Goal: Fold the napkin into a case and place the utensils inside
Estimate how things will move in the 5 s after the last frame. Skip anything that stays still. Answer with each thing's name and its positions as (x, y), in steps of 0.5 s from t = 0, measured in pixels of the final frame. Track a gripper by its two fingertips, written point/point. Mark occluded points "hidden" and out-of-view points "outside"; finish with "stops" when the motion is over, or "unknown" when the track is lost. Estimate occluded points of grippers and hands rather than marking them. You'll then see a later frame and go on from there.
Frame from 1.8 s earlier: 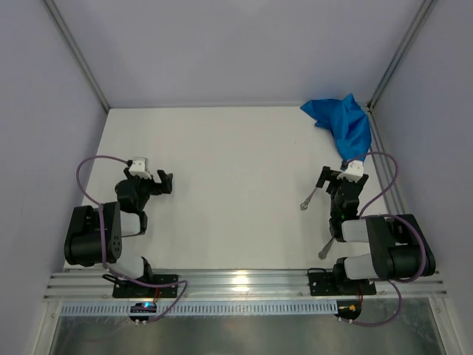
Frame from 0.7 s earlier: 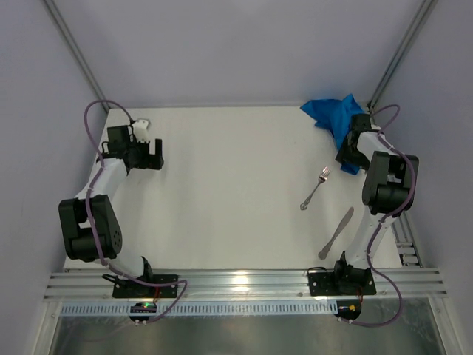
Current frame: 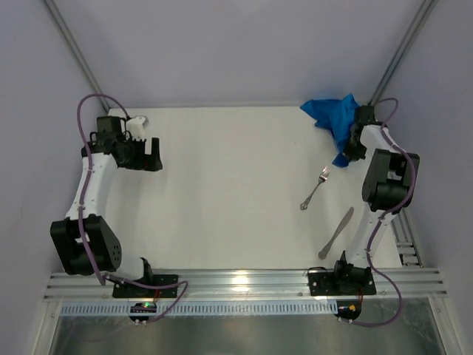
blue cloth napkin: (341, 124) (263, 115) (224, 167) (192, 210) (196, 201) (201, 192) (202, 189) (204, 184) (208, 154) (221, 158) (218, 147)
robot's left gripper: (139, 165)/(162, 167) (131, 158)/(153, 159) (124, 151)/(143, 152) (152, 208)/(165, 216) (160, 208)/(160, 208) (164, 167)/(174, 176) (168, 220)/(169, 239) (162, 222)/(162, 226) (143, 138)/(143, 138) (112, 120)/(112, 120) (135, 103)/(135, 103)
robot's right gripper: (348, 161)/(348, 161) (226, 96)/(226, 96) (227, 129)/(227, 129) (252, 187)/(252, 187) (254, 187)/(254, 187) (268, 181)/(268, 181) (266, 181)/(266, 181) (266, 181)/(266, 181) (261, 127)/(261, 127) (289, 127)/(289, 127) (258, 90)/(258, 90)

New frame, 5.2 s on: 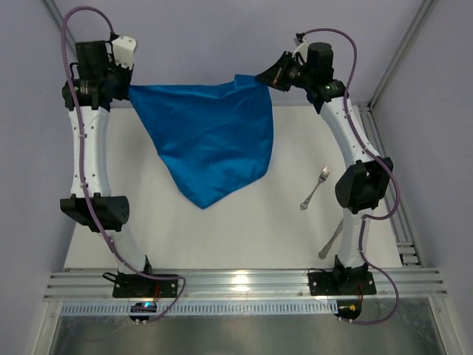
blue cloth napkin: (212, 132) (214, 140) (216, 148) (217, 152) (217, 152) (217, 152) (217, 151) (218, 150) (224, 151) (223, 160) (214, 136)
robot's left gripper: (126, 87)/(126, 87) (132, 116)/(132, 116) (165, 205)/(165, 205) (163, 200)/(163, 200) (163, 200)/(163, 200) (163, 198)/(163, 198) (163, 198)/(163, 198) (154, 182)/(154, 182) (111, 132)/(111, 132) (104, 125)/(104, 125) (115, 77)/(115, 77)
robot's right gripper: (255, 79)/(255, 79) (267, 100)/(267, 100) (277, 177)/(282, 179) (262, 186)/(274, 182) (261, 197)/(271, 191) (263, 189)/(270, 185) (265, 185)/(268, 184) (278, 172)/(278, 172) (315, 121)/(315, 121) (304, 106)/(304, 106) (289, 59)/(289, 59)

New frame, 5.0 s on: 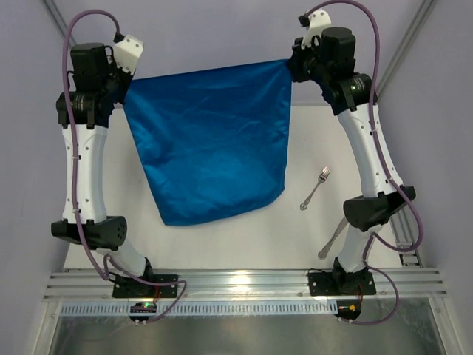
blue cloth napkin: (214, 141) (220, 91) (221, 155) (213, 200) (214, 196) (215, 191) stops
robot's left gripper: (118, 83)/(118, 83) (115, 74)/(115, 74) (141, 177)/(141, 177) (139, 226)/(139, 226) (149, 182)/(149, 182) (156, 168)/(156, 168) (155, 167)/(155, 167) (152, 164)/(159, 168) (144, 160)/(152, 163) (153, 166)/(155, 166) (157, 165)/(157, 165)
robot's right gripper: (289, 63)/(289, 63) (303, 56)/(303, 56) (287, 191)/(287, 191) (272, 229)/(272, 229) (272, 178)/(272, 178) (279, 174)/(279, 174) (276, 171)/(278, 170) (274, 163)/(283, 162) (275, 166)/(279, 166) stops

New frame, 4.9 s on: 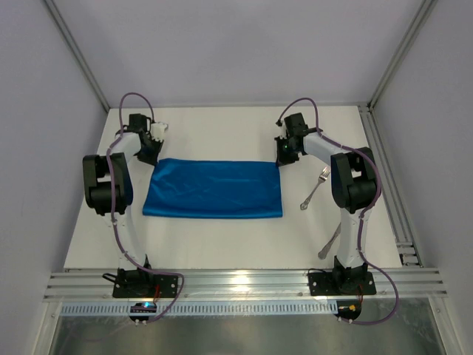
robot's left gripper: (157, 165)/(157, 165) (155, 157)/(155, 157) (154, 162)/(158, 163) (156, 165)/(159, 165) (155, 167)/(158, 168) (156, 167)/(156, 167) (154, 157)/(154, 157) (154, 160)/(154, 160) (152, 159)/(158, 160) (151, 162)/(153, 162) (155, 213)/(156, 213)
robot's right gripper: (277, 166)/(277, 166) (278, 164)/(278, 164) (278, 164)/(278, 164) (278, 164)/(278, 164) (278, 164)/(278, 164) (279, 163)/(279, 163) (279, 160)/(279, 160) (279, 158)/(279, 158) (276, 160)/(284, 160) (273, 166)/(273, 166) (264, 210)/(264, 210)

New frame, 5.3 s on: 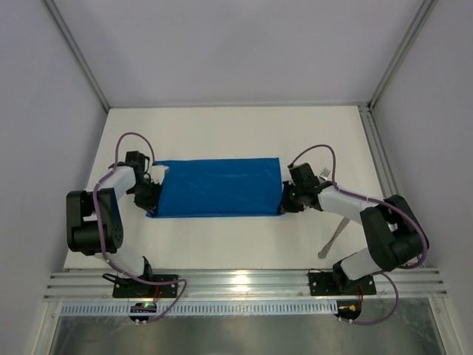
robot's left gripper: (154, 213)/(156, 213) (154, 206)/(158, 207) (151, 210)/(155, 211) (152, 212)/(154, 213) (152, 212)/(154, 213) (152, 212)/(154, 213) (152, 212)/(155, 213) (152, 212)/(155, 213) (156, 203)/(160, 204) (157, 205)/(161, 205) (155, 208)/(158, 209)
robot's right gripper: (278, 210)/(278, 210) (275, 189)/(275, 189) (199, 203)/(199, 203) (213, 211)/(213, 211) (261, 212)/(261, 212) (291, 211)/(291, 211) (281, 215)/(288, 217) (281, 214)/(283, 215) (288, 215)/(288, 215) (288, 203)/(288, 203) (223, 189)/(223, 189)

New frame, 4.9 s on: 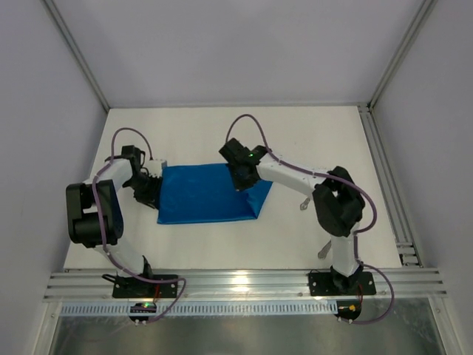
blue cloth napkin: (213, 192) (199, 192) (191, 193) (189, 193) (189, 193) (189, 193) (189, 193) (191, 196) (217, 209) (222, 211) (222, 211)
robot's left gripper: (156, 207)/(159, 208) (154, 211)/(156, 211) (157, 211)/(157, 211) (156, 211)/(157, 211) (141, 211)/(145, 211) (140, 207)/(146, 207) (142, 209)/(148, 210) (143, 210)/(149, 211) (159, 200)/(165, 203) (176, 189)/(184, 195) (182, 188)/(190, 193)
robot's right gripper: (240, 189)/(240, 189) (188, 200)/(188, 200) (166, 212)/(166, 212) (159, 216)/(159, 216) (157, 212)/(168, 204) (229, 153)/(235, 154) (219, 164)/(225, 167) (226, 171)/(226, 171) (262, 223)/(265, 224) (262, 182)/(270, 183) (249, 182)/(254, 182)

